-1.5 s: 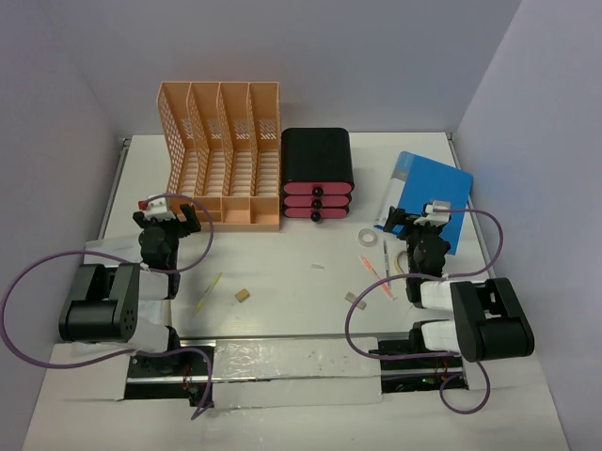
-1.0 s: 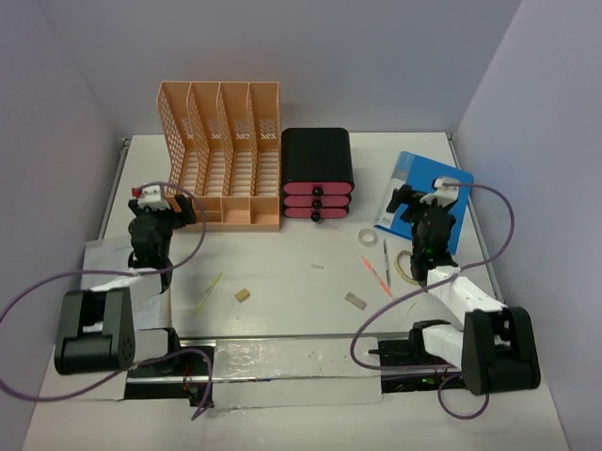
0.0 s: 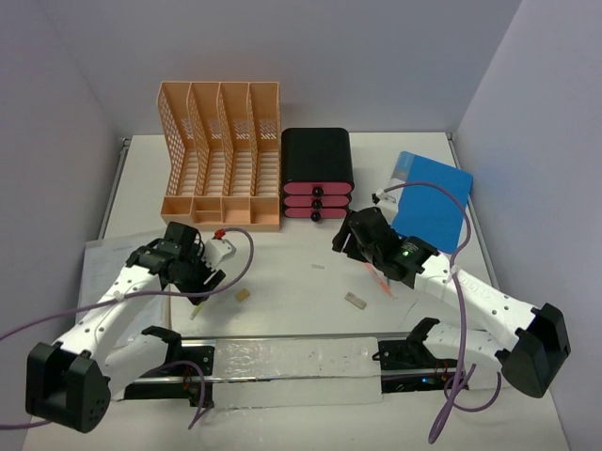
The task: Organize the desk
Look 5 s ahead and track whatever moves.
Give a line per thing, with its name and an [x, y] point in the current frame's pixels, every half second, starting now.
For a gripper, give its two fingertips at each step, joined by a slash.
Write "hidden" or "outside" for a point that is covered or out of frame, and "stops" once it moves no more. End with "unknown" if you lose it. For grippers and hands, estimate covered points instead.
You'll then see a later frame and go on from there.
yellow highlighter: [206, 296] [206, 296] [206, 296] [203, 294] [205, 289] [208, 282] [211, 279] [212, 278] [213, 276] [213, 274] [214, 262]
robot's left gripper: [193, 281]/[207, 298] [195, 284]/[208, 299] [203, 285]/[210, 295] [203, 291]/[208, 297] [206, 292]/[206, 292] [213, 280]/[213, 280] [214, 277]/[214, 277] [215, 277]/[215, 277] [215, 276]/[215, 276] [216, 273]/[216, 273] [216, 264]/[216, 264]
robot's right gripper: [335, 240]/[354, 247] [319, 245]/[339, 252] [321, 241]/[340, 249] [320, 246]/[339, 258] [311, 259]/[327, 273] [319, 255]/[328, 269] [319, 258]/[326, 272] [317, 259]/[324, 273] [318, 263]/[322, 271] [319, 265]/[319, 265] [323, 252]/[323, 252]

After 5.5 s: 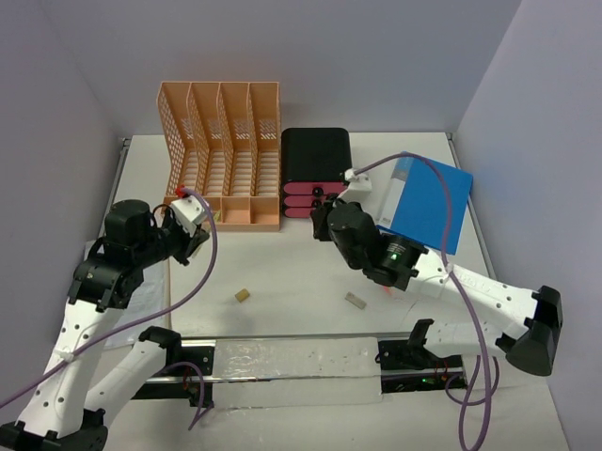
yellow highlighter: [205, 234] [200, 224] [208, 216] [214, 211] [214, 211] [214, 211] [213, 211] [213, 211] [212, 211] [211, 210] [209, 207]
robot's left gripper: [209, 234]/[209, 234] [203, 222]/[203, 222] [214, 208]/[214, 208] [216, 209]/[216, 209] [217, 210]/[217, 210] [217, 210]/[217, 210] [216, 210]/[216, 210] [215, 210]/[215, 210] [215, 209]/[215, 209] [213, 209]/[213, 209] [213, 203]/[213, 203]
robot's right gripper: [314, 212]/[314, 212] [275, 152]/[275, 152] [236, 165]/[236, 165] [224, 173]/[224, 173] [226, 168]/[226, 168] [227, 169]/[227, 169] [225, 174]/[225, 174] [222, 177]/[222, 177] [221, 178]/[221, 178] [219, 179]/[219, 179] [213, 191]/[220, 181]

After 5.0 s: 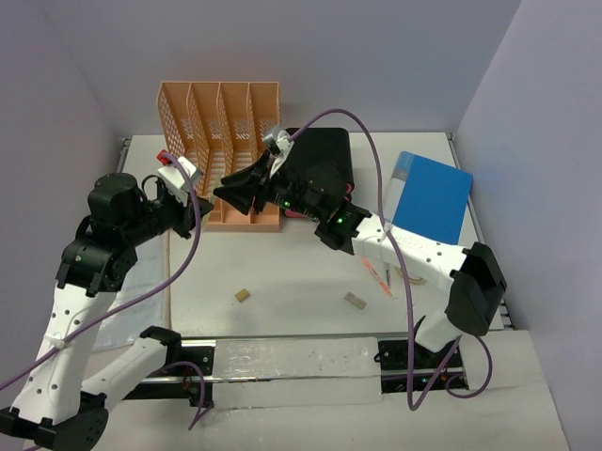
robot's left gripper: [213, 204]/[213, 204] [213, 203]/[213, 203] [213, 202]/[213, 202] [215, 199]/[220, 203] [217, 201]/[218, 202] [217, 201]/[218, 201] [217, 203]/[218, 203] [216, 203]/[216, 204] [215, 208]/[215, 208] [214, 214]/[215, 214] [213, 219]/[214, 220]
robot's right gripper: [214, 190]/[220, 181] [210, 194]/[217, 185] [206, 191]/[207, 190] [206, 191]/[206, 190] [207, 195]/[217, 181] [216, 185]/[230, 166] [207, 168]/[216, 158] [206, 170]/[206, 169] [208, 177]/[209, 177] [209, 182]/[210, 182] [210, 188]/[210, 188]

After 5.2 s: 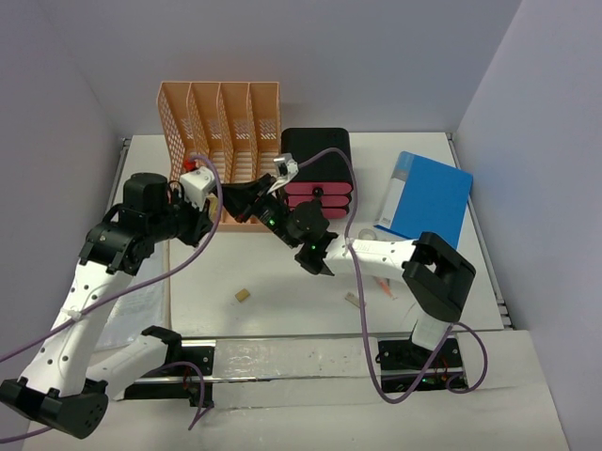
yellow highlighter: [211, 213] [199, 200] [193, 200] [190, 202] [191, 202] [192, 202] [192, 202] [193, 202] [198, 197] [217, 183] [279, 191]
pink drawer with black knob: [318, 163] [318, 163] [318, 163] [318, 163] [318, 163] [317, 163] [316, 170] [315, 192] [315, 204] stops
robot's left gripper: [212, 222]/[213, 223] [205, 192]/[206, 192] [193, 198]/[194, 199] [194, 197]/[195, 197] [197, 198]/[198, 198] [199, 198]/[200, 199] [199, 199]/[200, 199] [200, 199]/[201, 199] [203, 198]/[204, 198] [214, 187]/[214, 187] [294, 174]/[294, 175]
robot's right gripper: [211, 190]/[211, 190] [238, 231]/[249, 225] [300, 201]/[322, 202] [310, 198]/[331, 199] [311, 190]/[329, 191] [312, 189]/[323, 189] [311, 191]/[321, 191] [310, 218]/[320, 218] [310, 232]/[320, 231] [304, 233]/[324, 232] [329, 229]/[350, 230]

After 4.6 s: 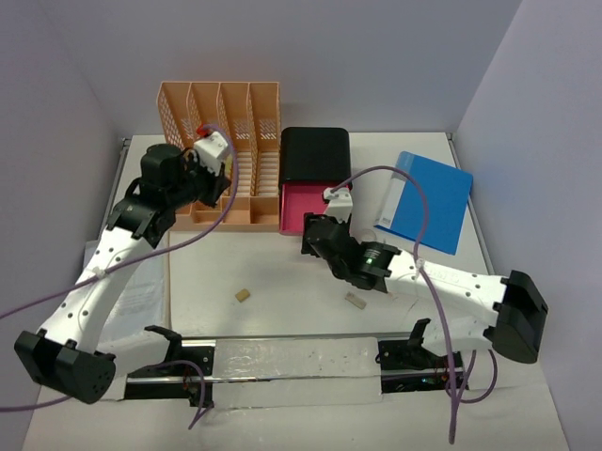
yellow highlighter: [225, 179] [298, 196] [317, 207] [316, 217] [317, 221] stops
clear pen cap: [229, 161] hidden hidden hidden hidden [336, 220] [336, 220] [336, 220] hidden hidden hidden
dark grey pen: hidden [387, 264] [387, 264] [387, 264] [387, 264] [387, 264] [384, 263] [387, 245] hidden hidden hidden
orange highlighter: [377, 277] [377, 277] [377, 277] [377, 277] [377, 277] [377, 277] [364, 284] [357, 286] stops
robot's left gripper: [230, 180]/[231, 181] [326, 196]/[326, 197] [325, 206]/[326, 207] [318, 209]/[320, 213] [316, 205]/[320, 211] [227, 159]/[248, 177] [165, 200]/[195, 214] [162, 211]/[191, 223] [162, 219]/[192, 229] [161, 226]/[191, 236] [161, 226]/[190, 235]
robot's right gripper: [305, 233]/[326, 232] [350, 231]/[371, 235] [370, 237]/[392, 243] [375, 245]/[394, 252] [377, 252]/[390, 257] [379, 261]/[392, 265] [384, 259]/[386, 260] [393, 249]/[393, 249] [354, 175]/[354, 175] [318, 189]/[318, 189] [316, 206]/[323, 199]

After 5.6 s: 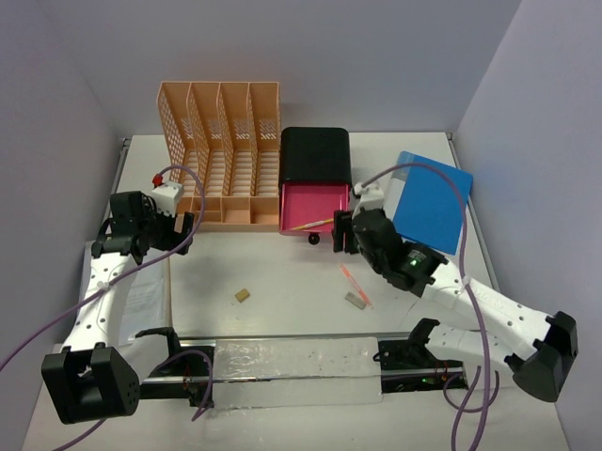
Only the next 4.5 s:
orange highlighter: [356, 286] [354, 286] [353, 286] [347, 267] [334, 210] [325, 172] hidden [313, 218] [311, 221] [311, 225]
grey eraser: [356, 301] [351, 301] [346, 301] stops
robot's left gripper: [162, 230]/[192, 239] [165, 229]/[194, 239] [163, 229]/[192, 238] [163, 229]/[191, 238] [163, 229]/[192, 238] [164, 230]/[193, 240] [164, 231]/[193, 240] [164, 230]/[193, 240] [162, 230]/[191, 239] [152, 241]/[183, 250]
robot's right gripper: [332, 231]/[354, 227] [343, 278]/[360, 279] [350, 281]/[353, 282] [359, 280]/[360, 280] [374, 205]/[375, 205] [316, 191]/[317, 190] [307, 206]/[307, 206] [308, 208]/[311, 200] [307, 186]/[321, 175] [309, 224]/[324, 223]

